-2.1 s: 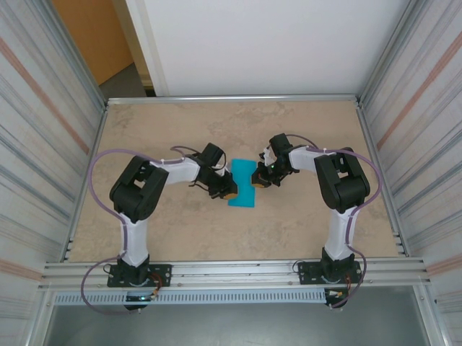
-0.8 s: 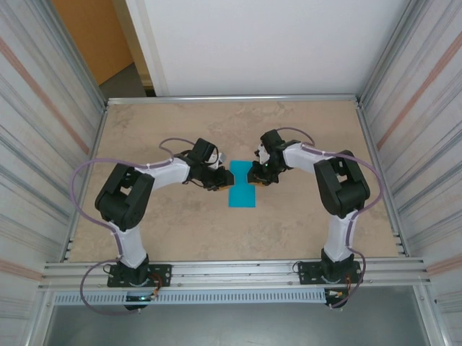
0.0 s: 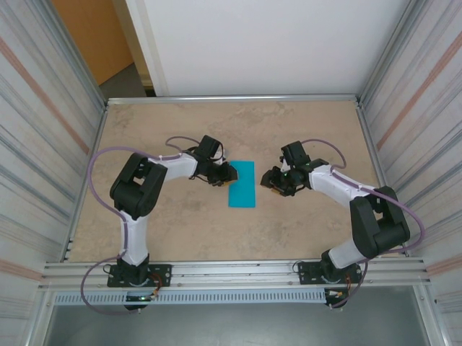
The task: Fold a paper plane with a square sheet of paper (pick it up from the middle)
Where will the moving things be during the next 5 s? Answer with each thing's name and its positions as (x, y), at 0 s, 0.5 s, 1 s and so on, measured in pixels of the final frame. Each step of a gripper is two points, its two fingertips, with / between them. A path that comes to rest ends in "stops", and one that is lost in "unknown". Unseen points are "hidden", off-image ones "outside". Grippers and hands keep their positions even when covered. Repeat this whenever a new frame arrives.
turquoise folded paper sheet: (242, 184) (236, 187) (240, 186) (237, 188) stops
robot's left gripper: (233, 182)/(237, 180) (227, 185)/(230, 183) (231, 187)/(234, 185) (226, 189)/(229, 187) (225, 189)/(227, 188) (224, 190)/(227, 188) (224, 190)/(227, 188) (224, 190)/(227, 188) (225, 190)/(227, 188) (224, 187)/(228, 185) (224, 184)/(226, 182)
robot's right gripper: (263, 184)/(271, 189) (262, 185)/(269, 190) (252, 194)/(261, 199) (250, 199)/(259, 204) (250, 202)/(256, 206) (248, 205)/(253, 208) (247, 208)/(251, 210) (248, 206)/(251, 208) stops

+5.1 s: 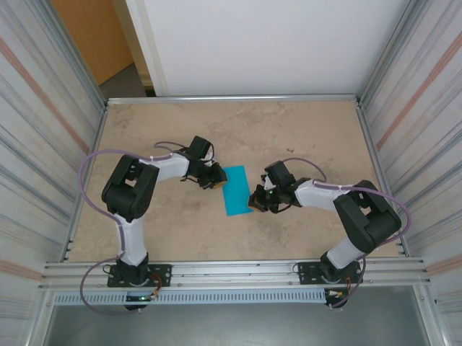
robot's left gripper: (224, 184)/(227, 182) (225, 184)/(227, 182) (225, 184)/(227, 182) (225, 184)/(228, 182) (225, 184)/(228, 183) (225, 184)/(228, 183) (225, 184)/(228, 183) (224, 182)/(227, 181) (208, 172)/(212, 169) (214, 184)/(217, 182) (225, 191)/(226, 190)
robot's right gripper: (248, 205)/(248, 205) (232, 194)/(232, 194) (231, 195)/(231, 195) (230, 194)/(230, 194) (230, 194)/(230, 194) (230, 194)/(230, 194) (231, 195)/(231, 195) (228, 192)/(231, 194) (225, 190)/(231, 193) (227, 191)/(231, 194) (230, 194)/(230, 194)

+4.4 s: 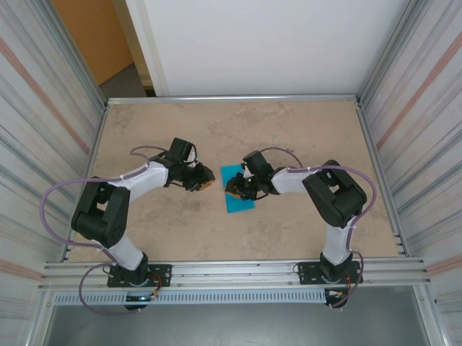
robot's left gripper: (211, 183)/(214, 181) (223, 188)/(225, 187) (228, 191)/(228, 190) (226, 193)/(226, 192) (225, 193)/(225, 193) (225, 193)/(225, 193) (235, 199)/(235, 199) (237, 205)/(237, 205) (234, 206)/(234, 206) stops
robot's right gripper: (227, 191)/(231, 193) (230, 194)/(230, 194) (230, 194)/(230, 194) (230, 194)/(230, 194) (235, 191)/(235, 191) (239, 191)/(239, 191) stops

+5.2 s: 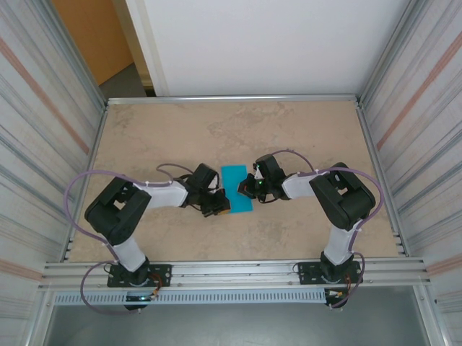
robot's left gripper: (230, 211)/(230, 210) (231, 199)/(231, 198) (230, 205)/(230, 205) (228, 207)/(228, 207) (228, 207)/(228, 207) (227, 207)/(227, 207) (228, 207)/(229, 206) (228, 208)/(228, 208) (227, 208)/(227, 208) (227, 208)/(227, 208) (236, 196)/(237, 196)
robot's right gripper: (239, 191)/(239, 191) (239, 191)/(239, 191) (239, 191)/(239, 191) (239, 188)/(240, 189) (234, 195)/(234, 195) (234, 197)/(234, 197) (233, 197)/(233, 197) (241, 189)/(241, 189) (247, 181)/(247, 181) (241, 193)/(241, 193) (242, 192)/(242, 192)

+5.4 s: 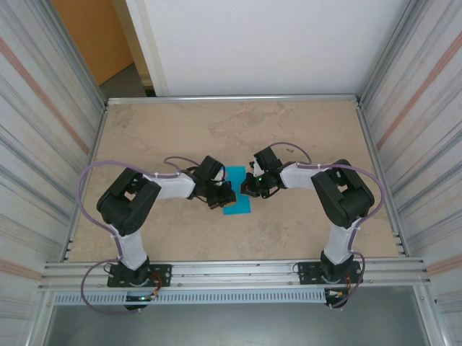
robot's left gripper: (236, 203)/(236, 203) (221, 219)/(222, 218) (227, 198)/(232, 195) (229, 190)/(233, 187) (225, 193)/(229, 190) stops
robot's right gripper: (242, 192)/(242, 192) (242, 192)/(242, 192) (241, 173)/(249, 177) (246, 181)/(254, 187) (240, 187)/(247, 193) (240, 190)/(245, 194) (239, 190)/(244, 194) (239, 190)/(244, 194) stops

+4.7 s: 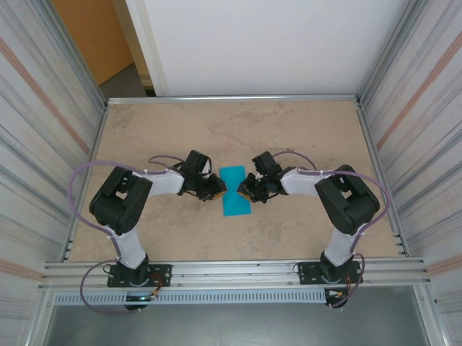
turquoise folded paper sheet: (235, 191) (234, 190) (234, 190) (234, 190) (235, 185) (239, 164) (230, 149) (229, 149) (225, 154) (204, 157) (200, 170)
robot's left gripper: (223, 194)/(226, 192) (223, 193)/(225, 191) (223, 193)/(225, 191) (223, 193)/(226, 191) (219, 193)/(223, 189) (208, 170)/(220, 157) (217, 163)/(223, 152) (224, 162)/(227, 157) (222, 162)/(223, 161) (201, 166)/(201, 166) (205, 173)/(206, 173)
robot's right gripper: (239, 192)/(243, 195) (237, 192)/(240, 194) (238, 187)/(241, 189) (237, 185)/(239, 186) (238, 187)/(238, 187) (247, 155)/(247, 155) (237, 141)/(237, 141) (235, 144)/(235, 144) (241, 144)/(246, 153) (269, 145)/(280, 154) (291, 154)/(303, 164)

